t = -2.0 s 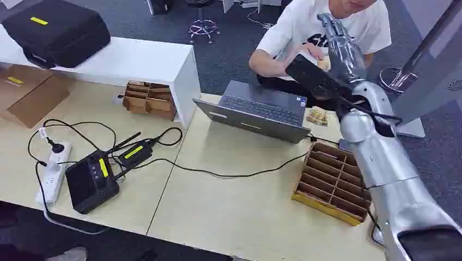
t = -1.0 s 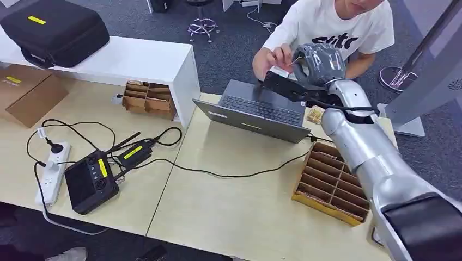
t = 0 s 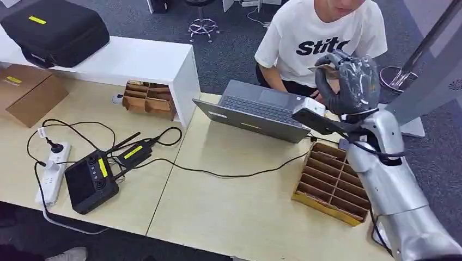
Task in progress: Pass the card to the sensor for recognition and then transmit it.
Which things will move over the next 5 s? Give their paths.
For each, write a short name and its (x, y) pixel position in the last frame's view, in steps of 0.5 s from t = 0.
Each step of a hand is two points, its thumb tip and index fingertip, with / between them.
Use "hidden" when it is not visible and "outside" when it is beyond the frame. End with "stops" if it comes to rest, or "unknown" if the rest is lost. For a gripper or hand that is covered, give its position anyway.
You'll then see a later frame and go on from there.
yellow patterned card: (325, 70) (457, 143) hidden hidden hidden (448, 199) (452, 224) (445, 235) (425, 231) (411, 229) (406, 219)
robot hand: (320, 71)/(318, 64) outside outside outside outside (451, 199)/(453, 189) (456, 222)/(458, 212) (448, 231)/(446, 222) (429, 230)/(423, 221) (413, 227)/(408, 216) (407, 219)/(401, 208)
human hand on the left: (295, 99)/(297, 105) (297, 99)/(300, 106) (297, 99)/(300, 106) (297, 99)/(300, 106) (297, 99)/(300, 106) (297, 99)/(300, 106) (297, 99)/(300, 106) (297, 99)/(300, 106) (297, 99)/(300, 106) (297, 99)/(300, 106) (309, 98)/(313, 106)

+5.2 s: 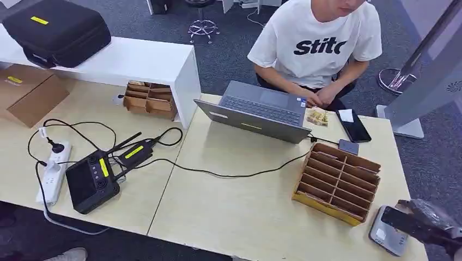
yellow patterned card: (405, 212) (379, 152) (353, 93) (330, 51) (322, 83) (317, 107) (318, 115) (320, 117) hidden hidden hidden
robot hand: (406, 215)/(400, 204) (380, 156)/(374, 144) (355, 97)/(349, 84) (334, 54)/(327, 37) (327, 72)/(318, 39) (339, 88)/(335, 42) (391, 100)/(403, 46) (380, 146)/(396, 96) (358, 167)/(377, 121) (351, 169)/(374, 125) (349, 171)/(375, 129)
human hand on the left: (318, 97)/(322, 105) (321, 82)/(325, 85) (324, 67)/(328, 64) (326, 59)/(329, 54) (322, 81)/(322, 83) (320, 99)/(319, 107) (322, 109)/(321, 119) (328, 109)/(330, 120) (332, 111)/(335, 125) (339, 118)/(342, 133) (356, 147)/(357, 161)

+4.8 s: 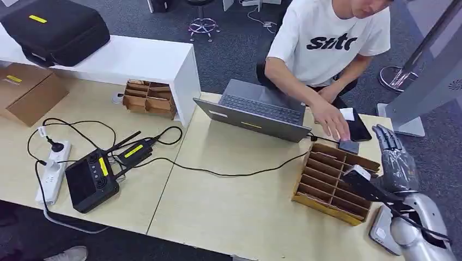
yellow patterned card: hidden hidden hidden hidden (363, 164) (364, 162) (368, 150) (379, 139) (400, 136) (401, 128) (366, 111)
grey card reader: (390, 230) (391, 239) (392, 244) stops
robot hand: (348, 169)/(375, 128) (350, 172)/(375, 132) (352, 173)/(376, 137) (360, 171)/(374, 146) (368, 169)/(373, 156) (371, 166)/(373, 157) (375, 152)/(377, 144) (385, 145)/(388, 136) (405, 145)/(408, 135) (433, 155)/(438, 135) (441, 169)/(457, 132)
human hand on the left: (345, 124)/(348, 139) (372, 180)/(371, 195) (386, 201)/(384, 213) (369, 155)/(370, 167) (353, 110)/(356, 121) (350, 136)/(354, 148) (355, 139)/(351, 153) (377, 127)/(369, 147) (393, 131)/(394, 139) (394, 123)/(394, 131) (359, 107)/(356, 118)

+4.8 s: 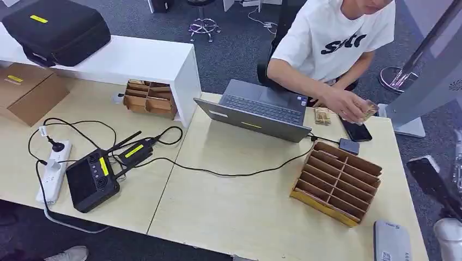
yellow patterned card: (366, 111) hidden hidden hidden hidden hidden hidden hidden (318, 115) stops
human hand on the left: (369, 106)/(364, 118) (345, 109)/(344, 120) (330, 110)/(332, 120) (330, 109)/(332, 119) (329, 109)/(331, 119) (329, 108)/(332, 118) (322, 105)/(324, 115) (301, 97)/(299, 104) (284, 90)/(279, 96) (283, 89)/(277, 94) (288, 86)/(285, 90)

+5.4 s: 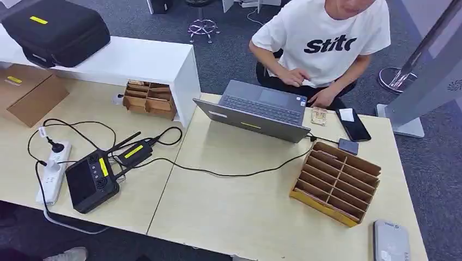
yellow patterned card: (318, 115) (318, 115) (318, 115) (319, 115) (327, 112) (336, 108) hidden (359, 171) stops
human hand on the left: (304, 78)/(310, 79) (306, 71)/(311, 72) (308, 63)/(313, 65) (327, 78)/(328, 88) (331, 105)/(329, 111) (353, 127)/(354, 136) (358, 111)/(359, 118) (334, 2)/(330, 0) outside outside (274, 37)/(265, 40)
human hand on the right: (308, 101)/(311, 107) (307, 92)/(309, 99) (306, 83)/(307, 92) (305, 87)/(304, 95) (306, 95)/(308, 101) (308, 101)/(311, 107) (309, 102)/(312, 107) (307, 103)/(310, 108) (307, 96)/(307, 104) (292, 88)/(290, 95) (277, 80)/(273, 85)

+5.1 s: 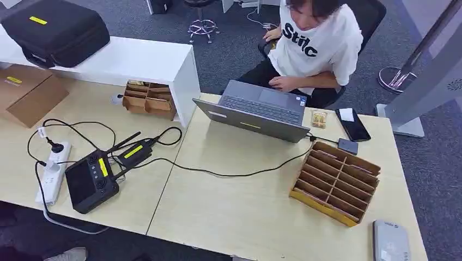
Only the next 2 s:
black smartphone: (354, 125) (354, 125) (354, 125) (351, 108) (300, 78)
human hand on the left: (274, 37)/(265, 40) (278, 45)/(269, 47) (322, 72)/(310, 77) (352, 94)/(337, 95) (307, 74)/(297, 73)
human hand on the right: (274, 79)/(269, 84) (274, 82)/(268, 86) (289, 91)/(284, 92) (298, 95)/(293, 96) (297, 76)/(284, 80)

